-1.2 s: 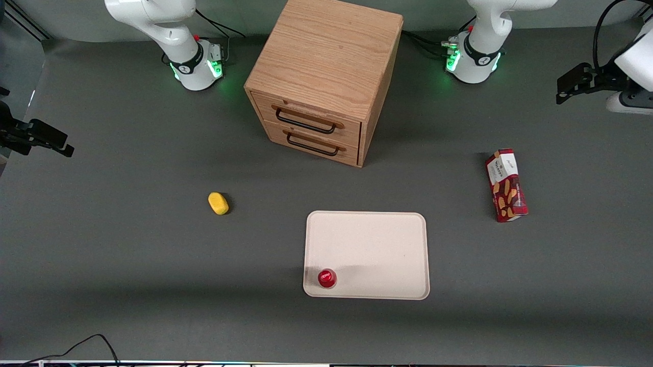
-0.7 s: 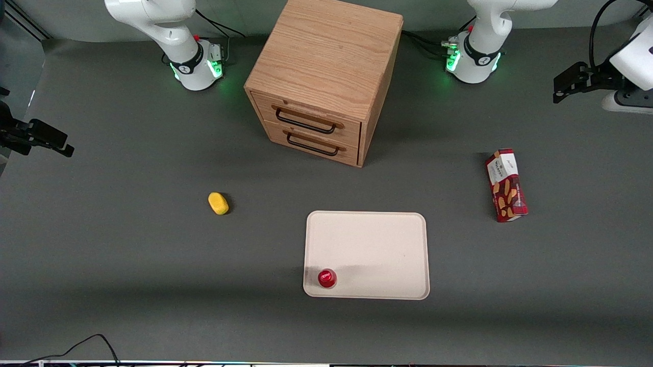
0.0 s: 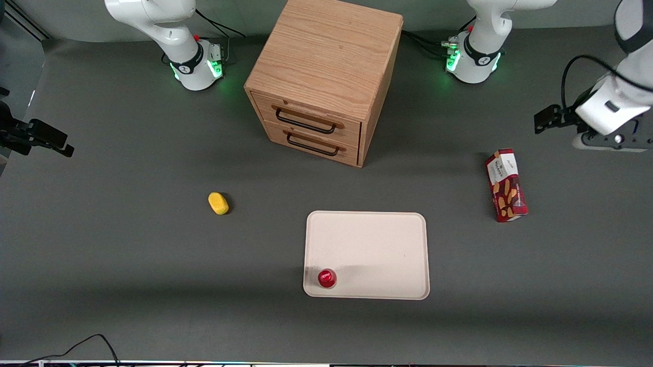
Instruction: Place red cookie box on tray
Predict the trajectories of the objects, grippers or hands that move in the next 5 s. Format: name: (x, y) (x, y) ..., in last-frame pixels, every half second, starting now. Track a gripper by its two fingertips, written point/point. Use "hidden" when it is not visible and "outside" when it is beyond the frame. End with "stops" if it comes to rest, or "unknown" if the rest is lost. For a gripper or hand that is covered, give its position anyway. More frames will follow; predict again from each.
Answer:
red cookie box: (507, 186) (507, 186) (507, 186) (511, 182) (501, 174) (469, 167) (436, 160) (425, 196) (414, 231) (409, 248) (409, 248)
gripper: (537, 131)/(576, 132) (509, 162)/(540, 163) (497, 186)/(524, 185) (506, 190)/(511, 190) (532, 161)/(537, 161) (548, 123)/(554, 123) (430, 168)/(434, 167) (399, 227)/(404, 226) (404, 249)/(408, 248) (403, 253)/(421, 251) (425, 196)/(461, 193)

